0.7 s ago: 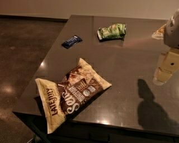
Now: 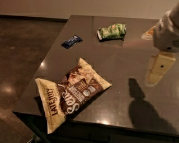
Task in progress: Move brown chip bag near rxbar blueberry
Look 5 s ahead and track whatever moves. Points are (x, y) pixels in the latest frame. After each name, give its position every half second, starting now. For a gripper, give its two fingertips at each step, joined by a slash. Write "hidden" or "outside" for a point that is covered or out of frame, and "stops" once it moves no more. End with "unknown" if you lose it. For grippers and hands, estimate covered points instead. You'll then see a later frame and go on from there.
brown chip bag: (70, 93) (70, 93) (70, 93) (70, 93) (70, 93) (69, 89) (66, 79) (64, 68) (61, 57) (60, 47) (63, 42)
robot gripper: (149, 85)/(143, 38) (131, 88)/(122, 44) (113, 90)/(102, 50) (98, 92)/(85, 55) (91, 91)/(80, 60) (86, 85)/(78, 62) (83, 74)/(77, 59) (79, 62)/(76, 55) (75, 50)/(74, 45) (73, 40)/(71, 36) (74, 35)/(73, 31)

